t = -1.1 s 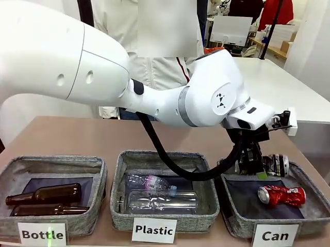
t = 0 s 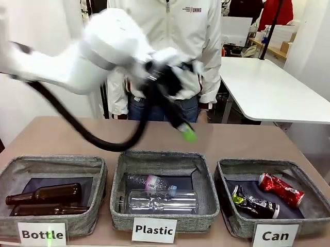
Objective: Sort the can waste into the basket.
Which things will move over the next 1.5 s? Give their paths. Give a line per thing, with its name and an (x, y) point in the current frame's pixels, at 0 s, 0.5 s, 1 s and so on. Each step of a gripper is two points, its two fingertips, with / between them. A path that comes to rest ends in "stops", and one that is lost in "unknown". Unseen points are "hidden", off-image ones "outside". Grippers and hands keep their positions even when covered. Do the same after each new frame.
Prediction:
robot's left gripper: (197, 144)/(198, 136) (83, 101)/(97, 111) (19, 109)/(34, 126) (20, 109)/(36, 126)
robot's right gripper: outside (254, 140)/(249, 123) (252, 130)/(252, 107) (261, 129)/(262, 106)

